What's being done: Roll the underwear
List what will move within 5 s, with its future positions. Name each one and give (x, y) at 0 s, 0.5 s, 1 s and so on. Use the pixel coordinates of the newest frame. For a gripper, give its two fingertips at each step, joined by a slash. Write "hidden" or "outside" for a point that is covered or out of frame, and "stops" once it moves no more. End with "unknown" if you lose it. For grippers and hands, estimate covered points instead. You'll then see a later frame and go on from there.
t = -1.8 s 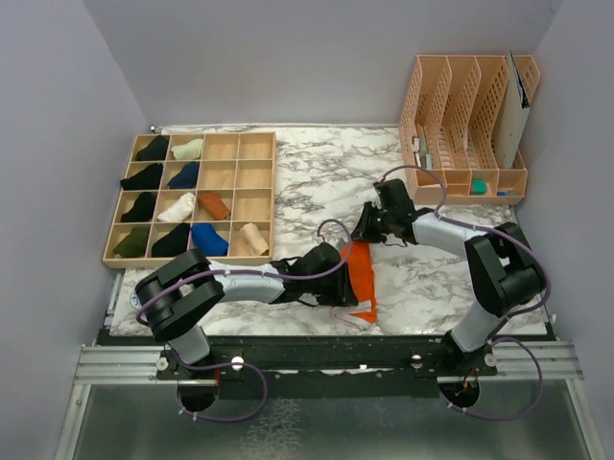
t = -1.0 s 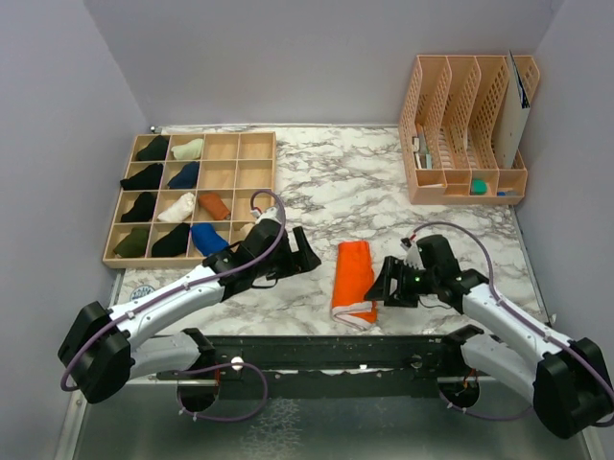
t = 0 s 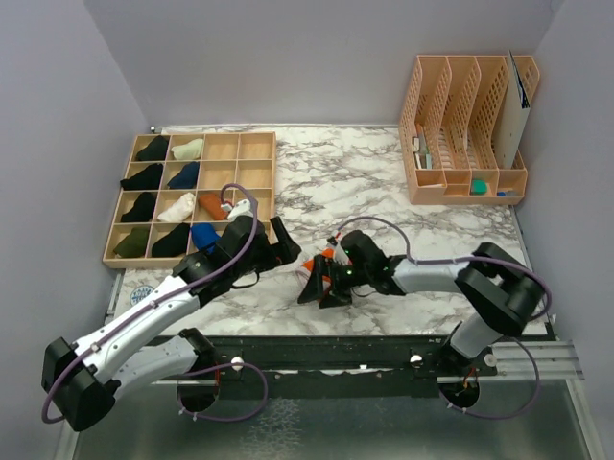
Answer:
orange underwear with white trim: (324, 271) (330, 264) (335, 257) (335, 257) (335, 257) (338, 266) (341, 276) (341, 274) (343, 270) stops
robot's left gripper: (269, 257)/(299, 248) (258, 264)/(286, 253) (298, 288)/(322, 278) (311, 293)/(336, 284) (312, 290)/(337, 281) (307, 275)/(333, 268) (310, 258)/(338, 255) (324, 239)/(351, 239) (324, 227)/(351, 229) (305, 258)/(331, 257) (310, 298)/(332, 293)
robot's right gripper: (300, 300)/(319, 305) (298, 271)/(320, 268) (322, 214)/(348, 213) (318, 226)/(342, 222) (326, 240)/(349, 235) (333, 261)/(354, 257) (342, 285)/(361, 286) (344, 293)/(360, 300) (348, 291)/(360, 302) (345, 292)/(352, 300) (347, 296)/(352, 302)

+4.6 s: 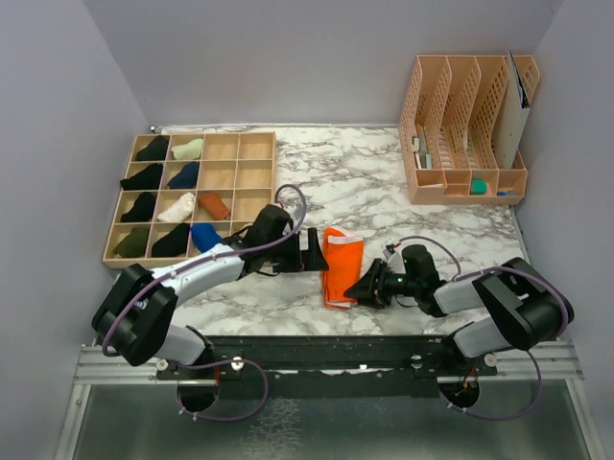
orange underwear with white trim: (342, 268) (342, 268) (342, 268) (342, 268) (340, 268) (334, 267) (331, 271) stops
robot's left gripper: (303, 269)/(328, 267) (315, 300)/(336, 295) (321, 301)/(335, 295) (325, 299)/(334, 294) (330, 297)/(330, 296) (303, 286)/(303, 286) (308, 298)/(308, 298) stops
robot's right gripper: (346, 294)/(352, 301) (347, 296)/(352, 302) (346, 296)/(351, 302) (346, 297)/(351, 302) (345, 296)/(352, 303) (350, 275)/(367, 273) (337, 284)/(342, 263) (333, 327)/(328, 310) (325, 315)/(321, 299) (320, 313)/(317, 301) (317, 306)/(317, 305)

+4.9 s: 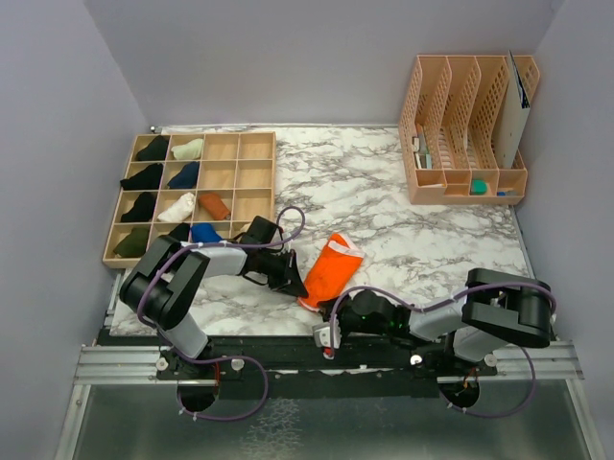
orange underwear with white trim: (331, 272) (329, 274) (339, 283) (340, 284) (340, 284) (342, 283) (339, 281) (318, 272) (307, 267) (308, 264) (310, 263)
robot's left gripper: (307, 295)/(307, 295) (304, 297)/(305, 297) (289, 292)/(303, 288) (288, 298)/(304, 292) (306, 299)/(322, 295) (311, 303)/(323, 301) (314, 307)/(316, 307) (296, 294)/(296, 294) (288, 294)/(288, 294) (291, 289)/(291, 289) (294, 286)/(294, 286)
robot's right gripper: (318, 308)/(317, 304) (316, 309)/(316, 306) (323, 319)/(324, 317) (324, 318)/(324, 316) (324, 316)/(324, 314) (325, 316)/(326, 313) (325, 316)/(326, 314) (318, 330)/(324, 294) (304, 295)/(323, 264) (301, 321)/(303, 295) (305, 314)/(303, 293)

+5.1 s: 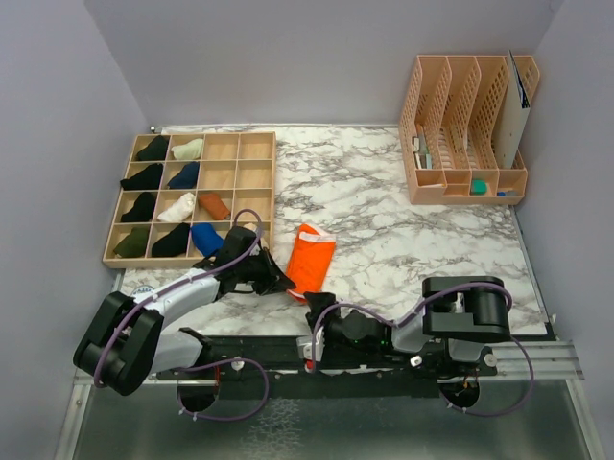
robot's left gripper: (294, 286)/(294, 286) (295, 288)/(295, 288) (295, 288)/(295, 288) (294, 290)/(294, 290) (293, 290)/(293, 290) (292, 293)/(292, 293) (292, 293)/(292, 293) (292, 294)/(292, 294) (291, 295)/(291, 295) (279, 295)/(292, 285) (276, 294)/(292, 285)
robot's right gripper: (305, 313)/(303, 293) (303, 308)/(301, 294) (303, 301)/(303, 294) (304, 294)/(304, 287) (301, 285)/(301, 282) (304, 301)/(304, 297) (303, 305)/(304, 297) (299, 305)/(300, 294) (299, 301)/(299, 299) (304, 306)/(305, 304) (308, 302)/(308, 301)

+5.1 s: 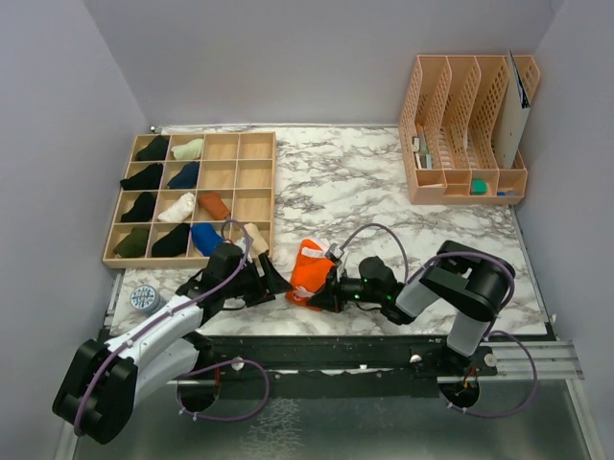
robot's left gripper: (276, 295)/(292, 287) (279, 296)/(295, 290) (285, 296)/(298, 293) (291, 290)/(297, 288) (293, 287)/(299, 285) (296, 287)/(303, 285) (297, 287)/(304, 286) (298, 287)/(305, 286) (299, 287)/(305, 286) (300, 286)/(306, 286) (290, 284)/(305, 281)
robot's right gripper: (308, 300)/(308, 299) (309, 298)/(310, 297) (308, 298)/(309, 298) (308, 298)/(311, 297) (313, 295)/(321, 290) (329, 272)/(349, 258) (330, 301)/(336, 280) (321, 310)/(318, 293) (320, 298)/(318, 285) (319, 294)/(318, 287) (312, 300)/(312, 293)

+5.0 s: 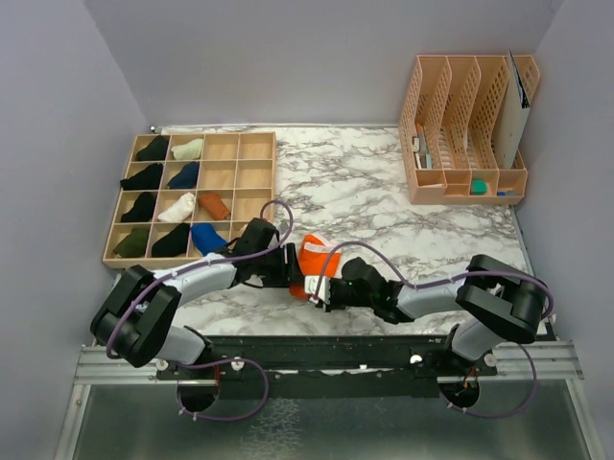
orange underwear with white trim: (316, 267) (308, 277) (308, 279) (311, 281) (313, 282) (316, 281) (317, 282) (315, 280) (314, 279) stops
robot's left gripper: (291, 284)/(305, 281) (278, 296)/(296, 292) (281, 301)/(296, 293) (289, 307)/(300, 298) (294, 301)/(300, 297) (298, 296)/(298, 296) (295, 294)/(295, 294) (294, 296)/(294, 296) (294, 296)/(294, 296) (294, 296)/(294, 296) (286, 298)/(292, 294)
robot's right gripper: (312, 299)/(312, 293) (307, 308)/(307, 302) (309, 311)/(310, 305) (310, 312)/(311, 307) (314, 314)/(315, 308) (317, 315)/(320, 299) (318, 313)/(320, 293) (307, 323)/(307, 307) (304, 312)/(305, 300) (306, 307)/(307, 301) (302, 309)/(302, 306)

